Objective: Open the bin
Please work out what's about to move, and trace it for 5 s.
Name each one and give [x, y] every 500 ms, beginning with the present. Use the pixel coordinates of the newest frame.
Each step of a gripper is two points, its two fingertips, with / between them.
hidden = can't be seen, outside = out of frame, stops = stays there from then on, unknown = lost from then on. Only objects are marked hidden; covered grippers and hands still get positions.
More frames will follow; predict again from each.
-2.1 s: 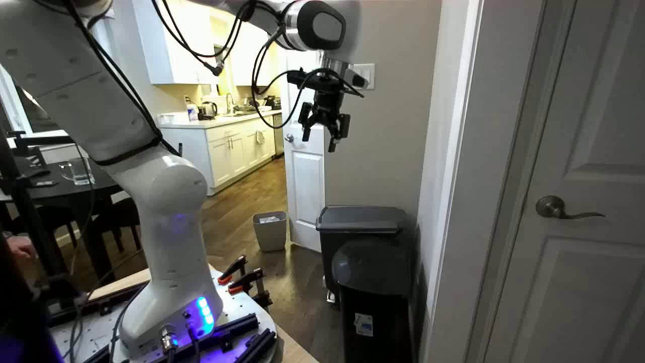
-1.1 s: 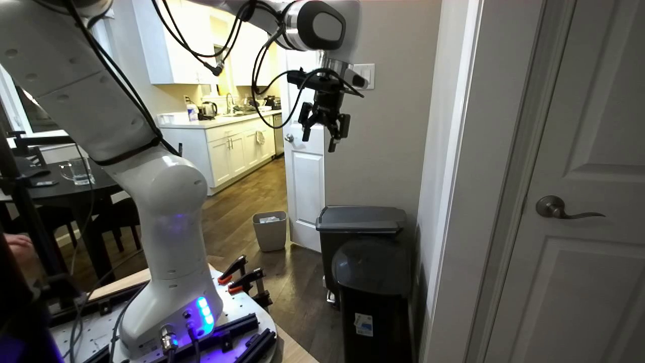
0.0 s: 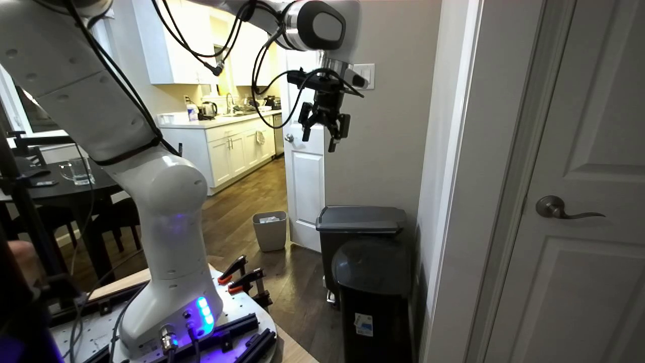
gripper: [330, 152]/[306, 143] [330, 152]/[306, 143] [330, 152]/[306, 143] [328, 151]/[305, 143] [323, 153]/[302, 148] [320, 165]/[302, 161] stops

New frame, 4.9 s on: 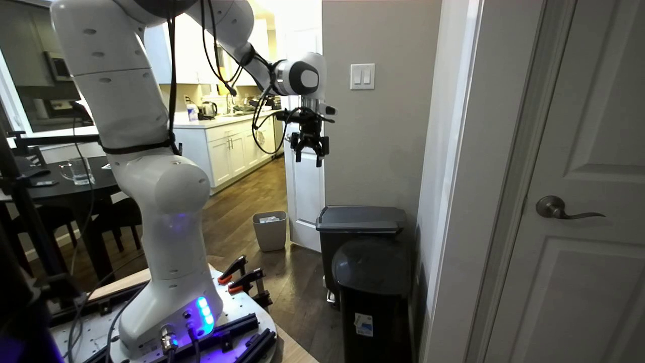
gripper: [318, 167]/[299, 163] [318, 167]/[299, 163] [323, 172]/[303, 169] [331, 183]/[312, 182] [336, 189]/[317, 188] [336, 189]/[317, 188] [335, 195]/[317, 195] [343, 209]/[325, 212] [348, 212]/[330, 216] stops

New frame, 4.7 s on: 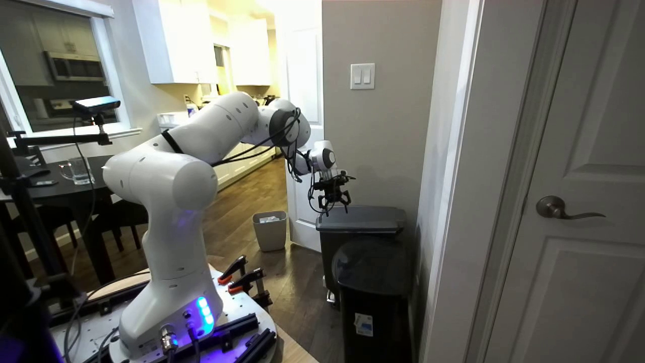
black rounded bin lid: [372, 265] [372, 265] [372, 265] [372, 265] [372, 265] [372, 265] [372, 265] [373, 265] [382, 266] [389, 266] [390, 264]
gripper: [346, 213]/[329, 216] [341, 225]/[324, 227] [340, 235]/[323, 240] [344, 235]/[329, 244] [346, 237]/[332, 246] [349, 244]/[335, 253] [349, 244]/[334, 254] [353, 242]/[339, 252] [359, 239]/[346, 251] [367, 233]/[355, 245] [373, 232]/[360, 242]

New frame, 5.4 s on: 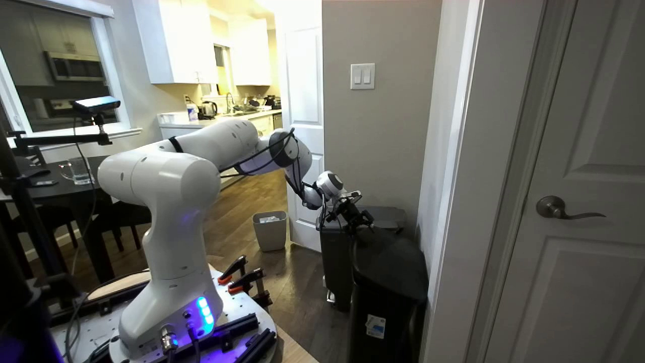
black rounded bin lid: [390, 263] [392, 258] [399, 253] [401, 252] [402, 252] [402, 252] [405, 250] [400, 246] [401, 245] [406, 245] [415, 245]
gripper: [375, 233]/[361, 242] [381, 226]/[367, 233] [392, 219]/[377, 225] [393, 220]/[378, 224] [394, 221]/[378, 225] [394, 221]/[378, 225] [401, 218]/[385, 221] [402, 208]/[385, 209] [406, 210]/[389, 210] [413, 212]/[396, 209] [423, 212]/[406, 206]

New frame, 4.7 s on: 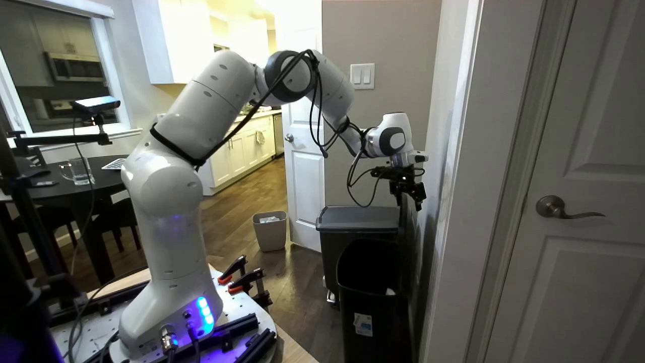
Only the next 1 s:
gripper: [418, 211]/[401, 206] [426, 211]/[409, 205] [432, 205]/[415, 198]

